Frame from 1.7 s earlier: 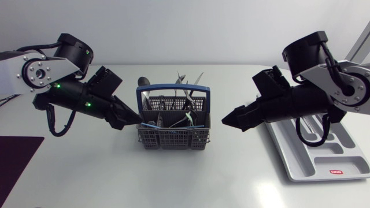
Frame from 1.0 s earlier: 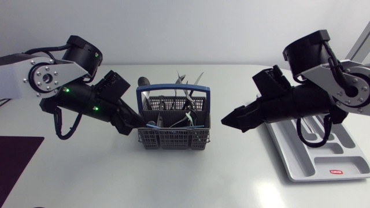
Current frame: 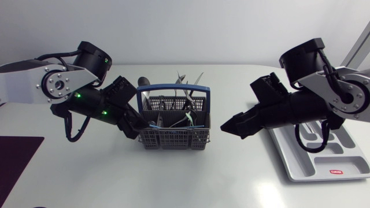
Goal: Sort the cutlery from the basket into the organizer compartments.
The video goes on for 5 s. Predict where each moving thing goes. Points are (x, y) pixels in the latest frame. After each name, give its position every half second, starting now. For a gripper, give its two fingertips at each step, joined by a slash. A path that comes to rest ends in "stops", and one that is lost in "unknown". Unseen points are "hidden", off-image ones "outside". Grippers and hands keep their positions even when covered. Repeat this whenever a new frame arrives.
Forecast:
blue chopstick: (154, 127) (151, 122) (149, 117) (149, 115) (161, 124) (174, 134) (182, 138) (183, 135) (236, 124) (288, 113) (298, 129)
robot's left gripper: (147, 129)/(148, 131) (148, 130)/(148, 130) (132, 125)/(133, 125) (120, 117)/(120, 117) (146, 137)/(146, 137) (163, 139)/(163, 139) (167, 140)/(167, 140) (167, 128)/(169, 133) (155, 54)/(163, 60) (180, 104)/(190, 131) (185, 117)/(190, 143)
robot's right gripper: (220, 130)/(235, 123) (220, 131)/(236, 124) (217, 134)/(234, 124) (196, 136)/(214, 104) (178, 149)/(191, 113) (185, 160)/(193, 131) (186, 150)/(191, 134) (190, 147)/(191, 144) (228, 139)/(228, 138) (282, 118)/(283, 118) (293, 132)/(294, 132)

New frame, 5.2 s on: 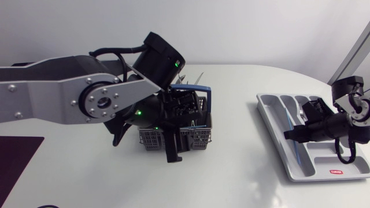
blue chopstick: (293, 136) (287, 143) (284, 149) stops
blue chopstick: (194, 127) (194, 127) (194, 127) hidden hidden hidden (202, 98) (211, 99) (217, 99) (219, 99) (239, 103)
robot's left gripper: (187, 120)/(191, 146) (197, 121)/(200, 142) (199, 124)/(200, 136) (200, 130)/(200, 133) (200, 121)/(201, 121) (198, 93)/(198, 93) (216, 86)/(216, 86) (222, 84)/(222, 85) (225, 80)/(225, 80) (223, 74)/(228, 75) (180, 22)/(197, 23)
robot's right gripper: (289, 138)/(290, 138) (283, 145)/(286, 145) (278, 146)/(292, 145) (276, 143)/(296, 139) (272, 139)/(295, 132) (251, 135)/(273, 121) (226, 134)/(244, 114) (206, 124)/(222, 105) (207, 118)/(214, 110) (209, 116)/(209, 116) (238, 117)/(239, 117)

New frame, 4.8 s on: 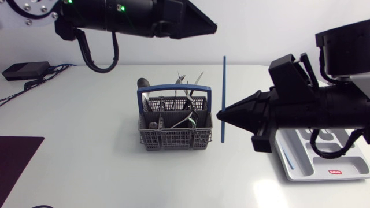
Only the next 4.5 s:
blue chopstick: (224, 99) (263, 110) (295, 121) (292, 134) (289, 141) (288, 145) stops
mint green utensil: (192, 122) (192, 122) (192, 122) hidden hidden hidden hidden hidden hidden (205, 115)
robot's left gripper: (200, 35)/(217, 36) (173, 42)/(187, 60) (181, 105)/(182, 134) (187, 113)/(184, 140) (188, 119)/(185, 135) (191, 116)/(188, 128) (192, 119)/(190, 126) (192, 122)/(191, 123) (194, 123)/(194, 123) (195, 107)/(195, 107)
robot's right gripper: (217, 117)/(218, 116) (274, 114)/(275, 114) (291, 130)/(292, 130) (289, 142)/(290, 142) (283, 145)/(292, 145) (278, 146)/(293, 145) (265, 137)/(285, 131) (252, 142)/(272, 132) (227, 151)/(244, 132) (214, 151)/(231, 128)

